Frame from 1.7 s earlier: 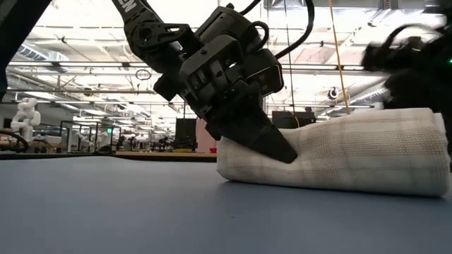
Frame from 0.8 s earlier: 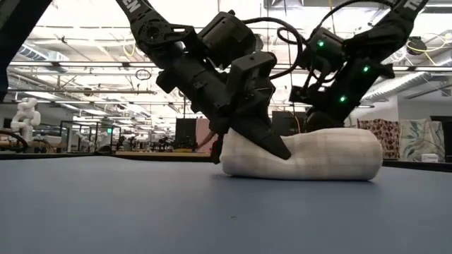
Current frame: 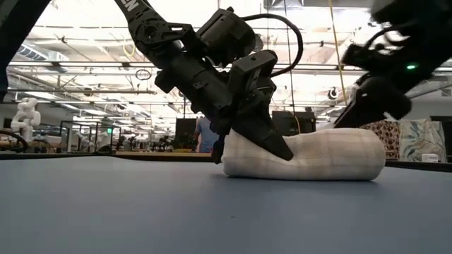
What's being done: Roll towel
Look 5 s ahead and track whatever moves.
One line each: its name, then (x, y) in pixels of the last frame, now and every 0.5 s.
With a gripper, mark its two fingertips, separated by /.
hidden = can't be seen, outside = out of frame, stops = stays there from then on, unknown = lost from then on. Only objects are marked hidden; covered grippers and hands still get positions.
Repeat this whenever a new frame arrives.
rolled white plaid towel: (304, 155) (305, 155) (306, 155) (305, 156) (296, 156) (286, 155) (282, 156) stops
robot's left gripper: (277, 175)/(282, 168) (279, 174)/(284, 168) (279, 174)/(284, 168) (279, 174)/(284, 167) (266, 144)/(272, 128) (259, 119)/(259, 125) (256, 127)/(255, 140) (253, 152)/(252, 175) (249, 176)/(249, 182) (246, 181)/(247, 179) (244, 180)/(245, 176)
robot's right gripper: (335, 130)/(336, 125) (354, 96)/(342, 102) (334, 147)/(320, 137) (334, 159)/(329, 156) (324, 168)/(323, 169) (318, 175)/(318, 179) (317, 177)/(317, 182) (317, 177)/(317, 182) (315, 147)/(312, 158) (337, 107)/(318, 106) (314, 166)/(311, 156)

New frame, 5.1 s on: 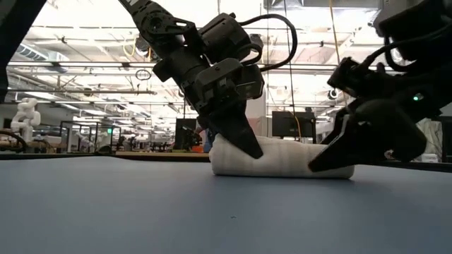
rolled white plaid towel: (282, 157) (274, 154) (265, 151) (261, 151) (261, 153) (262, 151) (263, 152) (263, 154) (263, 155) (264, 155) (270, 152)
robot's left gripper: (244, 179)/(245, 175) (245, 148)/(245, 140) (249, 125)/(246, 134) (246, 131)/(239, 147) (242, 142)/(237, 162) (239, 151)/(235, 165) (235, 121)/(231, 147) (222, 137)/(217, 165) (231, 140)/(229, 165) (231, 162)/(229, 176) (233, 175)/(232, 175)
robot's right gripper: (313, 172)/(312, 163) (312, 179)/(313, 177) (306, 175)/(307, 184) (301, 172)/(305, 185) (302, 172)/(305, 185) (304, 171)/(308, 183) (305, 172)/(308, 183) (304, 172)/(308, 183) (304, 172)/(308, 183) (302, 162)/(305, 175) (328, 121)/(319, 133)

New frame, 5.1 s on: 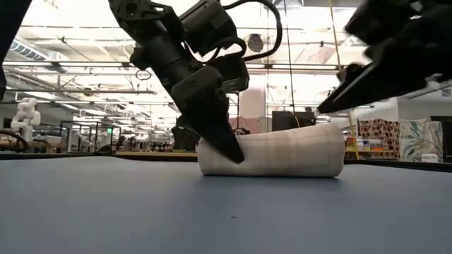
robot's left gripper: (230, 176)/(230, 176) (230, 176)/(231, 172) (231, 175)/(232, 172) (241, 166)/(244, 161) (234, 120)/(237, 112) (234, 140)/(235, 154) (238, 160)/(239, 169) (237, 171)/(237, 169) (236, 171)/(237, 165) stops
robot's right gripper: (332, 107)/(318, 113) (313, 134)/(307, 126) (314, 158)/(311, 152) (314, 177)/(312, 172) (314, 177)/(314, 175) (314, 178)/(314, 177) (318, 166)/(314, 163) (325, 116)/(310, 106) (303, 150)/(301, 138) (301, 156)/(298, 143) (296, 159)/(294, 150)

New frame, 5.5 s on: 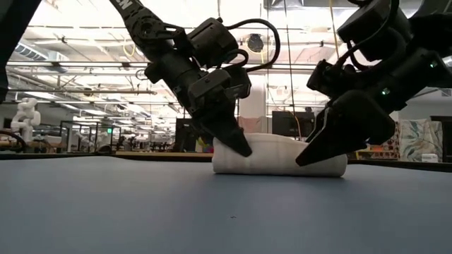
rolled white plaid towel: (280, 155) (280, 152) (279, 152) (275, 152) (275, 152) (275, 152) (275, 152) (275, 152) (275, 153) (271, 151) (269, 150)
robot's left gripper: (241, 167)/(242, 163) (241, 139)/(244, 132) (249, 116)/(250, 125) (250, 133)/(246, 149) (242, 154)/(237, 164) (241, 161)/(238, 160) (240, 160)/(238, 154) (241, 160)/(239, 153) (241, 160)/(239, 153) (245, 121)/(244, 111) (242, 100)/(240, 104)
robot's right gripper: (305, 172)/(302, 165) (308, 176)/(308, 173) (308, 178)/(308, 177) (308, 171)/(308, 184) (301, 148)/(302, 173) (322, 123)/(308, 135) (329, 138)/(314, 131) (316, 146)/(305, 135) (309, 170)/(304, 165) (310, 174)/(310, 177) (312, 177)/(312, 183)

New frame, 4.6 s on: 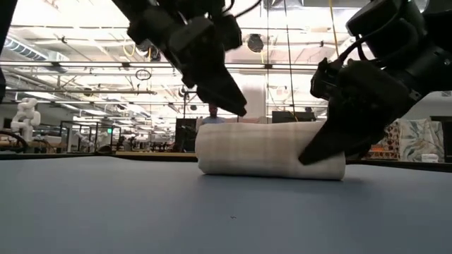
rolled white plaid towel: (270, 150) (269, 150) (270, 152) (270, 152) (272, 152) (278, 147) (277, 149) (277, 152) (270, 152) (257, 151) (244, 150)
robot's left gripper: (245, 113)/(244, 104) (241, 112)/(238, 118) (244, 145)/(240, 159) (242, 139)/(236, 157) (242, 154)/(237, 166) (238, 164)/(235, 163) (237, 164)/(234, 161) (237, 164)/(235, 161) (237, 146)/(237, 143) (228, 104)/(223, 103) (218, 87)/(211, 94)
robot's right gripper: (311, 175)/(311, 179) (312, 178)/(313, 184) (313, 178)/(314, 185) (315, 180)/(315, 186) (315, 178)/(315, 184) (340, 122)/(327, 126) (305, 124)/(301, 113) (301, 157)/(305, 145) (306, 166)/(310, 166) (298, 174)/(303, 177) (286, 171)/(289, 180)

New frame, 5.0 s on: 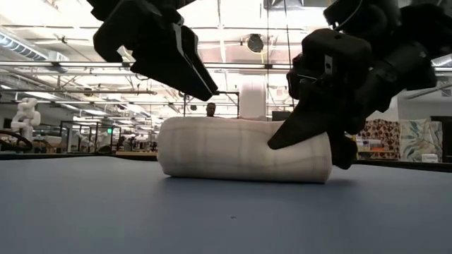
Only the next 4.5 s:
robot's left gripper: (218, 87)/(211, 94) (213, 130)/(201, 148) (222, 135)/(209, 153) (227, 145)/(216, 167) (219, 128)/(203, 150) (216, 164)/(201, 180) (200, 174)/(190, 171) (191, 178)/(183, 171) (192, 178)/(185, 171) (198, 179)/(191, 173)
robot's right gripper: (286, 171)/(289, 180) (281, 167)/(286, 179) (281, 167)/(286, 179) (282, 168)/(287, 181) (283, 169)/(288, 182) (281, 168)/(287, 182) (287, 114)/(285, 136) (308, 94)/(294, 102) (290, 137)/(286, 135) (283, 150)/(285, 155)

